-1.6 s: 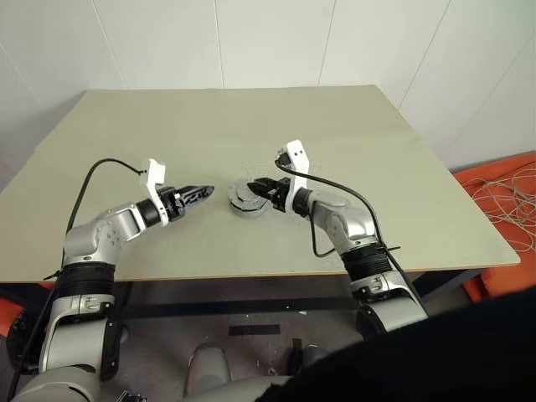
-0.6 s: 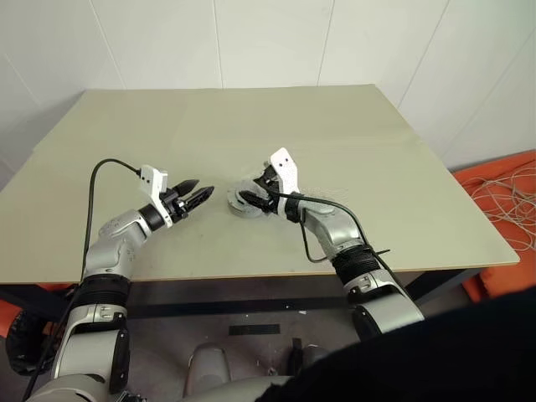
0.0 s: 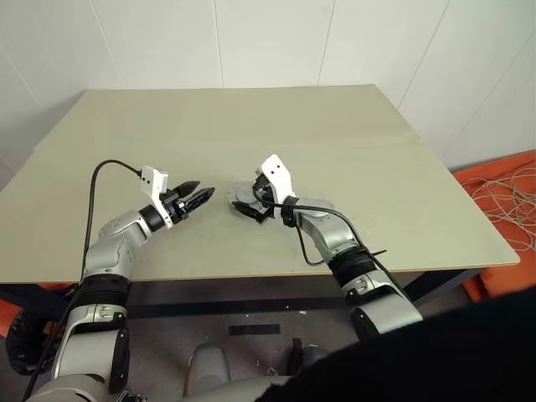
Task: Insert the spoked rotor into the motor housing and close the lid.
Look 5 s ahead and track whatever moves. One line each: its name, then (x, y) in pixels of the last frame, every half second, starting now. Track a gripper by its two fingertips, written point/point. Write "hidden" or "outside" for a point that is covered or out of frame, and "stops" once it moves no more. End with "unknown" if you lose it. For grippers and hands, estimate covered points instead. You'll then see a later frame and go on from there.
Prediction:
left gripper: (215, 188)/(200, 182) (214, 189)/(199, 183) (212, 189)/(198, 184) (211, 191)/(197, 186) (215, 190)/(202, 187) (225, 178)/(217, 189) (231, 181)/(225, 199) (237, 189)/(232, 199) stops
right gripper: (231, 203)/(253, 183) (233, 200)/(252, 184) (234, 199)/(250, 185) (234, 199)/(249, 185) (234, 199)/(249, 184) (234, 199)/(249, 184) (235, 199)/(249, 184) (235, 199)/(251, 184) (235, 199)/(252, 183) (230, 170)/(252, 157) (288, 189)/(292, 192)

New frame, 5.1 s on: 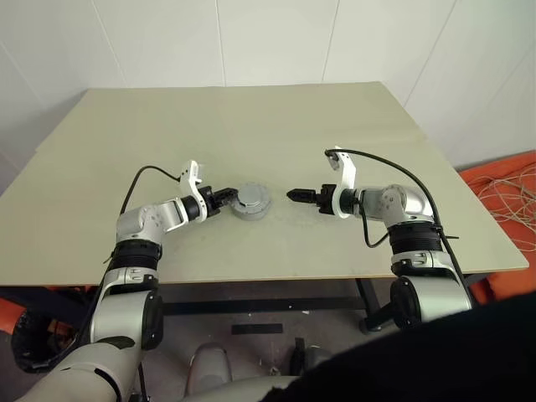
round grey motor housing: (251, 201) (248, 201) (244, 202) (242, 202) (245, 199) (250, 193) (250, 190) (253, 182) (258, 163) (258, 149) (259, 139)
left gripper: (238, 191)/(233, 199) (234, 192)/(229, 201) (231, 193)/(226, 202) (228, 194)/(223, 203) (230, 194)/(225, 202) (234, 195)/(228, 203) (233, 195)/(227, 203) (233, 191)/(227, 199) (232, 177)/(228, 185) (231, 156)/(232, 165) (229, 135)/(237, 153)
right gripper: (286, 194)/(291, 196) (269, 194)/(276, 199) (252, 194)/(262, 203) (236, 194)/(247, 206) (227, 194)/(238, 206) (234, 181)/(243, 198) (239, 181)/(244, 196) (245, 171)/(249, 187) (254, 151)/(256, 168) (255, 135)/(258, 155) (255, 125)/(260, 146)

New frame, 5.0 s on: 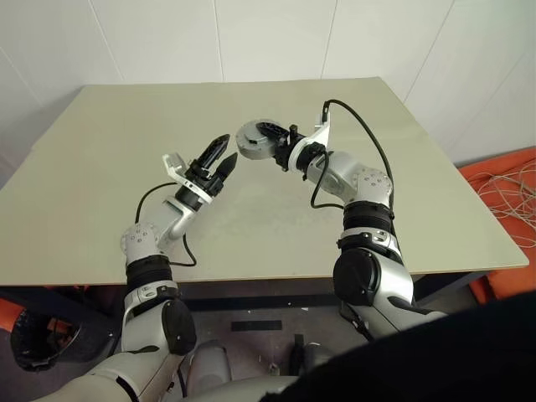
round grey motor housing: (259, 139) (256, 137) (253, 135) (252, 135) (251, 137) (246, 142) (215, 148) (178, 167) (169, 181) (177, 186) (189, 186)
left gripper: (229, 135)/(237, 153) (235, 125)/(243, 153) (241, 117)/(248, 150) (243, 119)/(247, 147) (244, 124)/(247, 149) (240, 130)/(243, 153) (209, 136)/(213, 157) (171, 155)/(176, 174) (161, 164)/(167, 187) (183, 171)/(188, 198) (234, 174)/(234, 200)
right gripper: (255, 125)/(260, 146) (251, 122)/(256, 144) (248, 120)/(254, 143) (247, 119)/(253, 142) (248, 118)/(255, 144) (259, 117)/(268, 147) (277, 121)/(286, 147) (281, 125)/(290, 149) (281, 127)/(290, 151) stops

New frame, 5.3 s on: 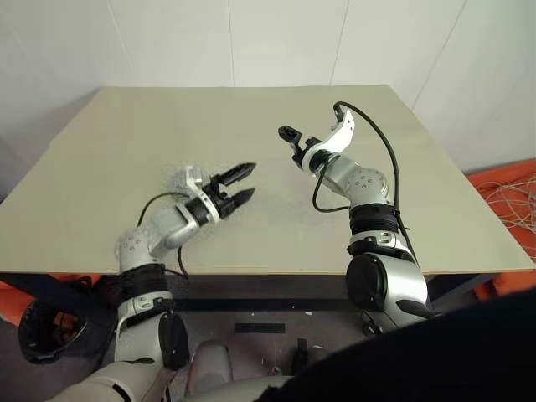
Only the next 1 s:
left gripper: (256, 164)/(255, 189) (186, 137)/(162, 145) (208, 184)/(185, 172)
right gripper: (279, 129)/(288, 154) (281, 137)/(292, 156) (285, 191)/(301, 169)

